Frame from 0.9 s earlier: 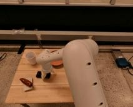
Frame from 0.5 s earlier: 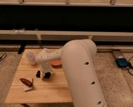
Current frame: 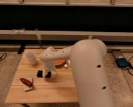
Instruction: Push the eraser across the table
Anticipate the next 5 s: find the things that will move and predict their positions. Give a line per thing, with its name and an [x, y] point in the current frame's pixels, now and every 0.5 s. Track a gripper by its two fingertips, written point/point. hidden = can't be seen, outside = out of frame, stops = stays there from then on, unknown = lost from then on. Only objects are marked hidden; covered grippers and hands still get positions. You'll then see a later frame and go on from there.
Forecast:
black eraser: [44, 74] [44, 74] [44, 74] [44, 74] [44, 74] [42, 74] [40, 75] [37, 75] [35, 74] [32, 74] [30, 73]
robot's right gripper: [44, 78]/[56, 72] [47, 78]/[60, 73] [53, 78]/[65, 73] [55, 76]/[68, 72] [54, 75]/[66, 71] [49, 74]/[61, 70] [47, 75]/[59, 70] [45, 76]/[57, 71] [42, 76]/[54, 70] [40, 75]/[51, 69] [37, 74]/[48, 68]

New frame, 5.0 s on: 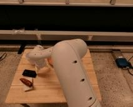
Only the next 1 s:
black eraser: [30, 73] [27, 73] [25, 73]
robot's right gripper: [37, 74]/[48, 68] [34, 74]/[46, 67] [32, 74]/[43, 67]

